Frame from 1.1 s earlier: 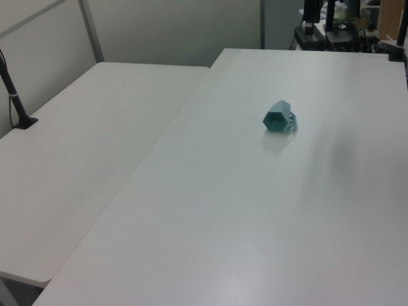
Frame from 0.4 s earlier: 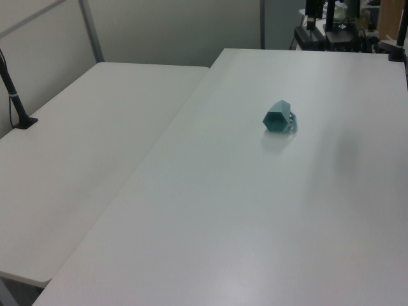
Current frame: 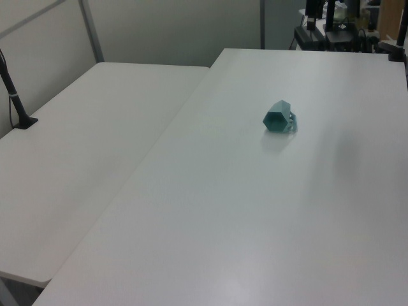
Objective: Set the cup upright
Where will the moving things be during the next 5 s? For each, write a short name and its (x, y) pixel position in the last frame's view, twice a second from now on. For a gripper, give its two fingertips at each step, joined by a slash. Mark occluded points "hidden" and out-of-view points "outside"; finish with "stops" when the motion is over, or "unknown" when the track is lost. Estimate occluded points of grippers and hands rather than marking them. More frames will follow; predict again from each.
teal hexagonal cup: (279, 117) (279, 117) (279, 117) (279, 117) (279, 117) (279, 117) (279, 117) (279, 117) (279, 117) (278, 117) (273, 97)
gripper: (318, 18)/(311, 29) (302, 29)/(292, 44) (286, 55)/(276, 78) (279, 85)/(272, 112) (275, 98)/(271, 125) (277, 99)/(274, 126) (276, 101)/(273, 126) (277, 106)/(275, 117) (276, 106)/(275, 109) (276, 105)/(276, 108) (275, 88)/(274, 89)

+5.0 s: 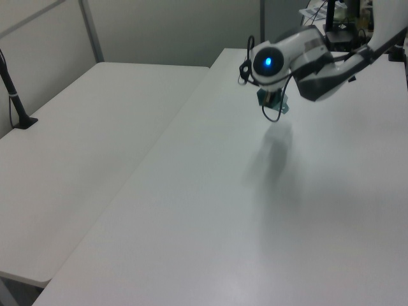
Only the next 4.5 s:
teal hexagonal cup: (272, 96) (280, 92) (287, 96) (288, 112) (289, 120) (290, 125) (289, 127) stops
gripper: (275, 86)/(275, 87) (284, 80)/(283, 81) (293, 83)/(292, 84) (289, 104)/(289, 104) (291, 111)/(291, 112) (294, 115)/(293, 116) (291, 118)/(290, 118) (294, 111)/(288, 118) (298, 88)/(286, 99) (314, 30)/(303, 40)

